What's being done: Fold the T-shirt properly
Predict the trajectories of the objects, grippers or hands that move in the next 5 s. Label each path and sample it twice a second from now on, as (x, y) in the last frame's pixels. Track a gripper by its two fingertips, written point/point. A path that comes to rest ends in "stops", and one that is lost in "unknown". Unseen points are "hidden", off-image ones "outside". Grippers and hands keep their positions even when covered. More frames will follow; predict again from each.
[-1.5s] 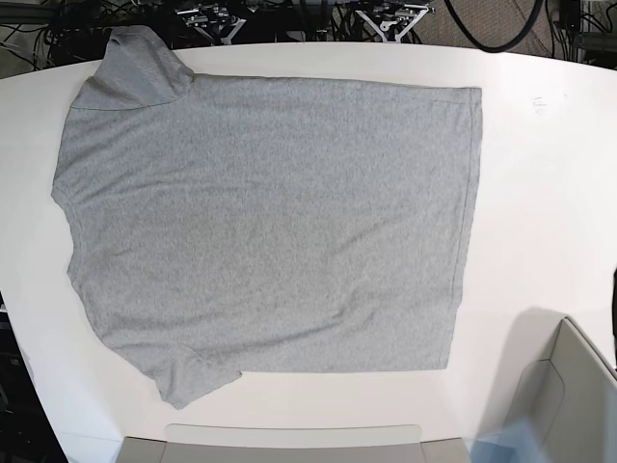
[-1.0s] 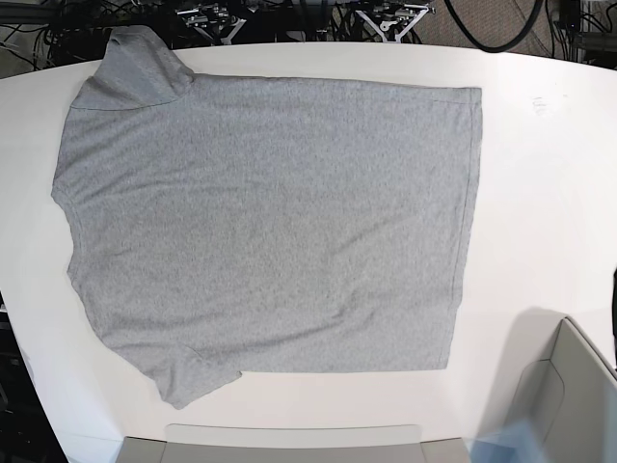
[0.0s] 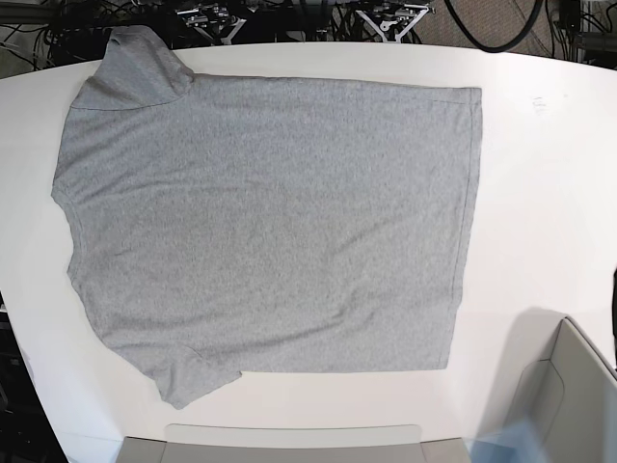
robot's left gripper: (374, 9)/(374, 9) (374, 18)/(374, 18) (399, 9)/(399, 9) (413, 10)/(413, 10) (429, 35)/(429, 35) (428, 35)/(428, 35) (428, 36)/(428, 36) (428, 36)/(428, 36) (455, 81)/(455, 81) (464, 75)/(464, 75) (462, 92)/(462, 92)
robot's right gripper: (228, 21)/(228, 21) (226, 26)/(226, 26) (204, 8)/(204, 8) (203, 1)/(202, 1) (141, 26)/(140, 26) (88, 61)/(76, 59) (94, 88)/(84, 84) (108, 86)/(99, 82) (112, 86)/(103, 82) (113, 85)/(104, 81) (120, 82)/(110, 78)

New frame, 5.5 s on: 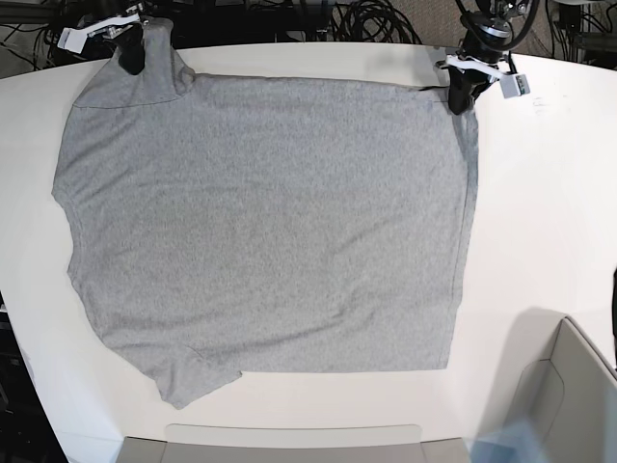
grey T-shirt: (262, 219) (267, 201) (271, 213) (270, 243) (267, 251) (264, 258) (264, 259) (265, 260) (268, 257) (277, 240) (291, 198)
robot's left gripper: (444, 85)/(444, 85) (469, 82)/(469, 82) (478, 118)/(478, 118) (470, 184)/(470, 184) (470, 212)/(470, 212) (461, 243)/(461, 243) (464, 248)/(464, 248) (450, 241)/(450, 241) (439, 199)/(439, 199) (453, 143)/(453, 143) (480, 85)/(480, 85)
robot's right gripper: (135, 67)/(134, 67) (128, 63)/(128, 63) (104, 112)/(104, 112) (113, 185)/(113, 185) (107, 216)/(106, 216) (98, 245)/(98, 245) (101, 264)/(86, 262) (116, 232)/(112, 232) (116, 188)/(115, 188) (126, 161)/(126, 161) (129, 116)/(128, 116)

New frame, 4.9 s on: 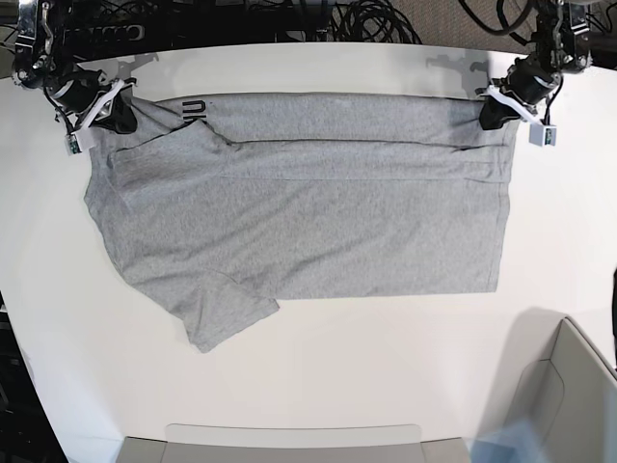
grey T-shirt: (289, 203) (296, 177) stops
robot's left gripper: (478, 94)/(478, 94) (482, 66)/(482, 66) (499, 103)/(499, 103) (479, 185)/(479, 185) (488, 202)/(488, 202) (484, 192)/(484, 192) (485, 193)/(485, 193) (486, 206)/(486, 206) (499, 249)/(499, 249) (483, 252)/(483, 252) (487, 255)/(487, 255)
robot's right gripper: (127, 127)/(126, 127) (139, 106)/(139, 106) (131, 161)/(131, 161) (133, 247)/(133, 247) (163, 267)/(162, 267) (155, 248)/(149, 251) (157, 285)/(137, 289) (193, 283)/(173, 287) (205, 276)/(186, 282) stops

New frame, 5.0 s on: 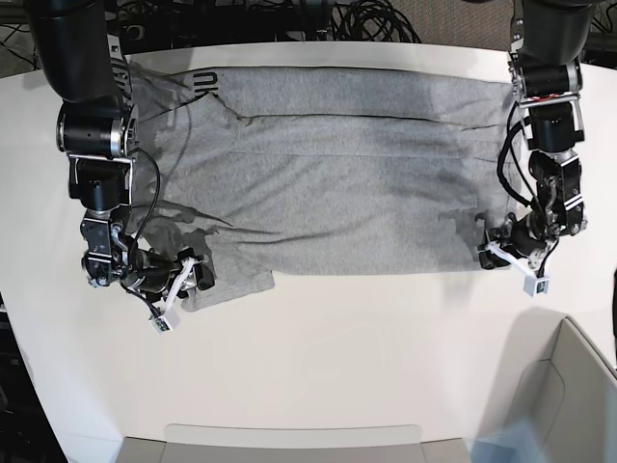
grey T-shirt: (299, 176) (299, 176) (299, 176) (299, 176) (298, 176) (295, 164) (294, 146) (294, 135) (296, 129) (296, 127) (310, 117)
robot's left gripper: (487, 255)/(487, 255) (494, 253)/(494, 253) (484, 243)/(484, 243) (477, 250)/(477, 250) (492, 257)/(492, 257) (496, 218)/(496, 218) (506, 179)/(506, 179) (500, 158)/(500, 158) (497, 140)/(497, 140) (492, 118)/(492, 118) (532, 118)/(532, 118)
robot's right gripper: (205, 276)/(186, 281) (205, 276)/(186, 282) (206, 276)/(187, 282) (210, 282)/(208, 283) (210, 304)/(208, 305) (193, 277)/(191, 278) (174, 226)/(172, 227) (139, 198)/(138, 199) (130, 143)/(128, 144) (139, 133)/(137, 134) (143, 143)/(141, 143)

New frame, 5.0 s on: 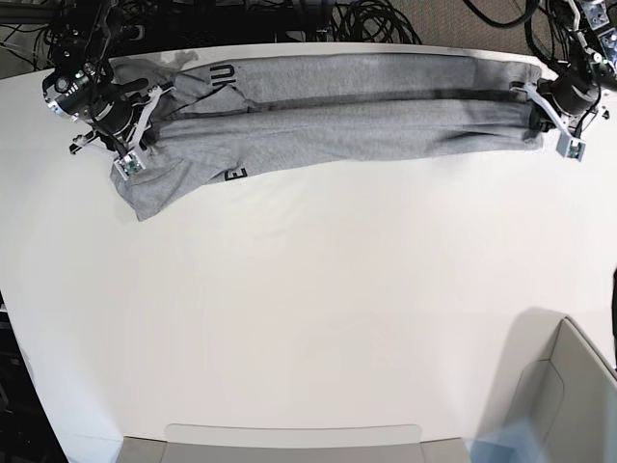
grey T-shirt: (310, 117) (311, 116) (310, 116) (309, 115) (298, 124) (281, 140) (264, 155) (264, 155) (264, 155) (262, 155) (282, 150)
robot's left gripper: (532, 118)/(532, 118) (531, 111)/(531, 111) (520, 106)/(520, 106) (519, 91)/(519, 91) (520, 89)/(520, 89) (521, 89)/(521, 89) (519, 130)/(519, 130) (503, 139)/(503, 139) (478, 125)/(478, 125) (446, 128)/(446, 128) (474, 122)/(474, 122)
robot's right gripper: (143, 143)/(141, 143) (155, 144)/(153, 145) (155, 146)/(153, 147) (154, 131)/(142, 138) (142, 139)/(124, 149) (236, 140)/(221, 153) (177, 173)/(161, 181) stops

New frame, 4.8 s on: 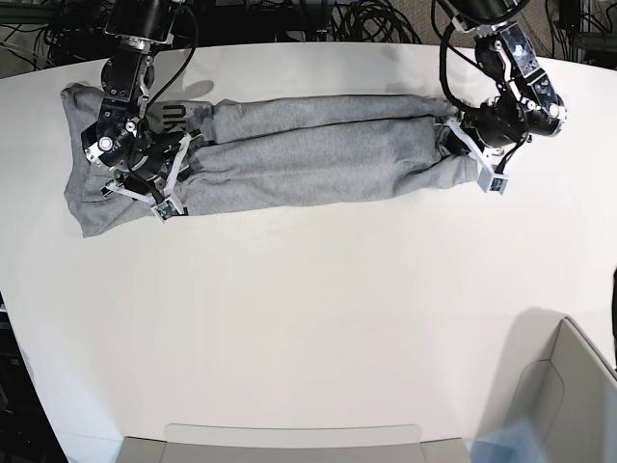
grey T-shirt: (261, 154) (305, 146) (320, 142) (308, 143) (294, 142) (284, 142) stops
robot's left gripper: (447, 126)/(447, 126) (523, 131)/(523, 131) (550, 151)/(550, 151) (454, 149)/(454, 149) (362, 144)/(362, 144) (356, 144)/(356, 144) (356, 145)/(356, 145) (411, 163)/(411, 163) (341, 122)/(341, 122) (379, 146)/(379, 146) (381, 145)/(381, 145)
robot's right gripper: (175, 170)/(159, 178) (173, 173)/(156, 181) (147, 180)/(128, 185) (149, 177)/(130, 183) (150, 173)/(132, 178) (151, 173)/(132, 178) (151, 173)/(132, 178) (148, 176)/(129, 182) (146, 177)/(127, 182) (129, 191)/(110, 193) (145, 146)/(130, 146)

